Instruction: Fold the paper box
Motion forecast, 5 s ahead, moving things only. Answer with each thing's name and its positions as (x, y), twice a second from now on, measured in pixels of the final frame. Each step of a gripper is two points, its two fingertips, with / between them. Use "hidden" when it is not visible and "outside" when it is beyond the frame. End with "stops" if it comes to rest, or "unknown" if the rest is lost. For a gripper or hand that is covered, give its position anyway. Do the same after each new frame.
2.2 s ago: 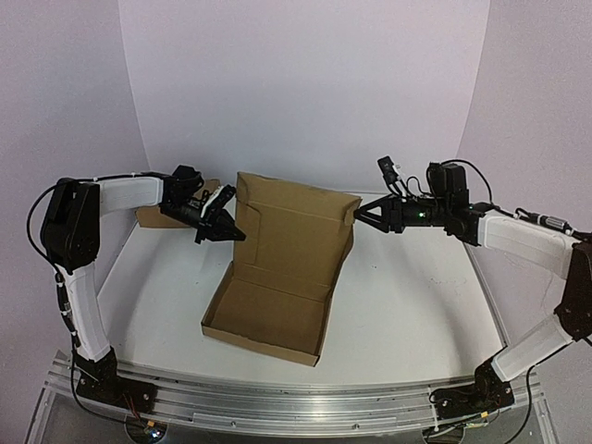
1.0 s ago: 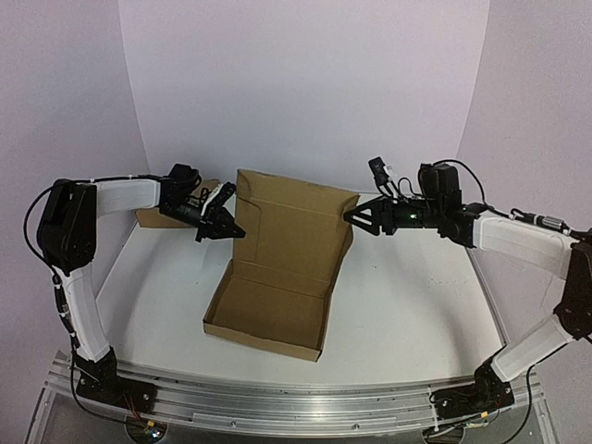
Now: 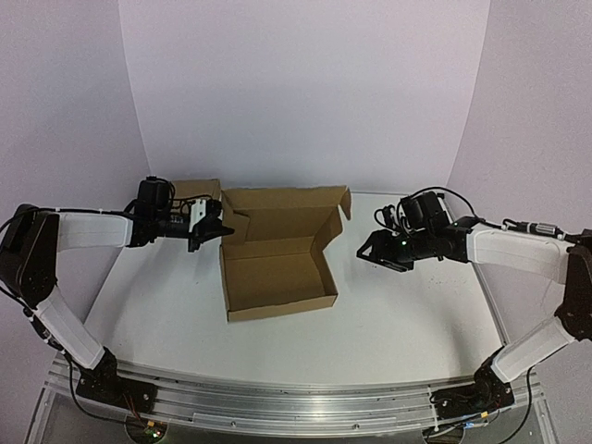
brown cardboard box: (280, 252) (280, 271) (281, 283) (282, 289) (282, 291) (283, 292) (283, 292) (282, 292) (284, 290) stops
robot's left gripper: (233, 228)/(233, 229) (229, 255)/(227, 262) (226, 266)/(219, 283) (224, 278)/(211, 299) (227, 290)/(214, 308) (236, 290)/(216, 314) (251, 314)/(229, 341) (256, 316)/(241, 338) (259, 315)/(247, 334) (261, 312)/(252, 331) (260, 318)/(251, 335)
robot's right gripper: (358, 255)/(375, 260) (350, 260)/(368, 265) (349, 252)/(368, 255) (330, 249)/(352, 250) (330, 270)/(347, 270) (332, 277)/(348, 278) (335, 283)/(358, 285) (337, 289)/(358, 292) (336, 293)/(355, 297) stops

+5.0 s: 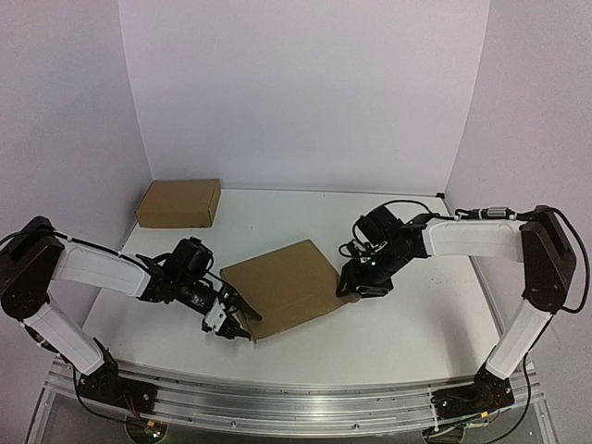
robot's left gripper: (261, 318)/(251, 334) (258, 321)/(249, 335) (258, 323)/(248, 337) (258, 315)/(248, 331) (251, 309)/(239, 329) (252, 293)/(237, 317) (259, 229)/(271, 249) (264, 242)/(280, 252) (265, 249)/(278, 255) stops
robot's right gripper: (338, 294)/(356, 296) (341, 294)/(357, 294) (341, 295)/(350, 295) (341, 292)/(350, 292) (340, 290)/(349, 290) (339, 289)/(348, 289) (338, 289)/(347, 289) (336, 287)/(344, 287) stops

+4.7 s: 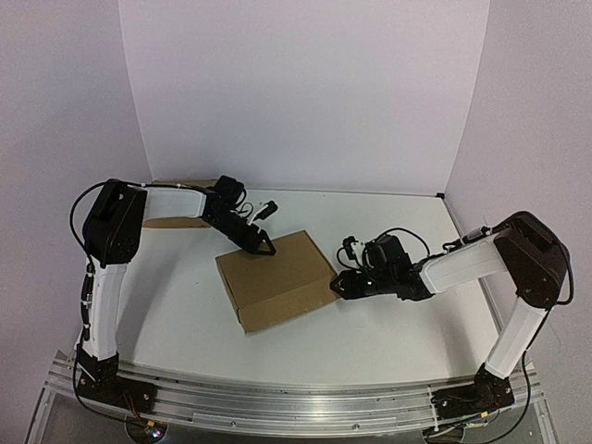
robot's right gripper: (333, 285)/(342, 284) (333, 286)/(339, 286) (332, 289)/(340, 289) (335, 296)/(347, 296) (303, 320)/(319, 313) (254, 330)/(264, 324) (252, 337)/(261, 331) (253, 331)/(260, 327) (250, 325)/(255, 323) (243, 329)/(255, 320) (320, 311)/(325, 309)

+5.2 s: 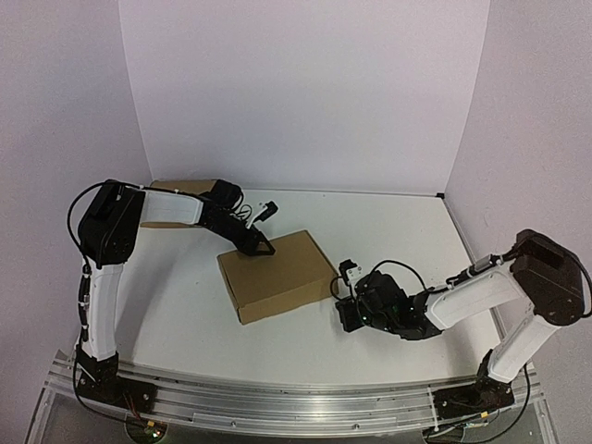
brown cardboard box: (278, 276) (278, 275) (285, 274) (298, 276) (299, 276) (298, 275) (296, 272) (300, 270) (306, 270) (308, 270) (311, 270)
robot's left gripper: (266, 249)/(272, 255) (271, 249)/(276, 256) (283, 245)/(286, 254) (295, 234)/(299, 251) (227, 241)/(233, 266) (234, 289)/(249, 313) (244, 287)/(253, 303) (248, 294)/(251, 303) (255, 291)/(258, 301) (256, 290)/(260, 304) (256, 279)/(260, 301)
robot's right gripper: (337, 305)/(339, 304) (323, 296)/(323, 296) (327, 295)/(330, 294) (346, 291)/(370, 288) (363, 302)/(374, 280) (350, 305)/(358, 283) (344, 297)/(349, 283) (348, 293)/(352, 285) (355, 296)/(359, 289) (353, 302)/(361, 287) (356, 304)/(370, 280)

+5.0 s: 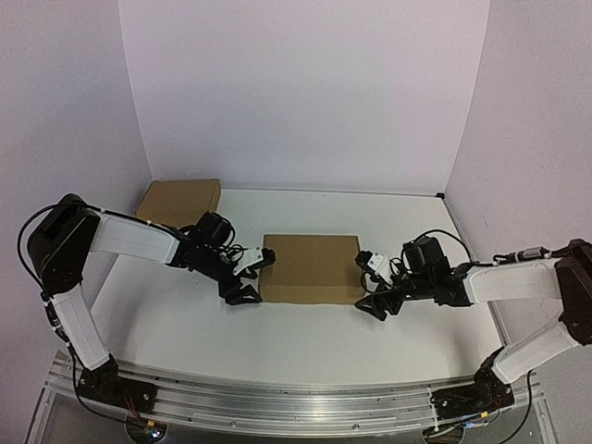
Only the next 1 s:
robot's left gripper: (256, 277)/(260, 301) (224, 243)/(236, 262) (142, 247)/(170, 250)
robot's right gripper: (357, 304)/(371, 279) (382, 274)/(408, 257) (439, 269)/(470, 271)

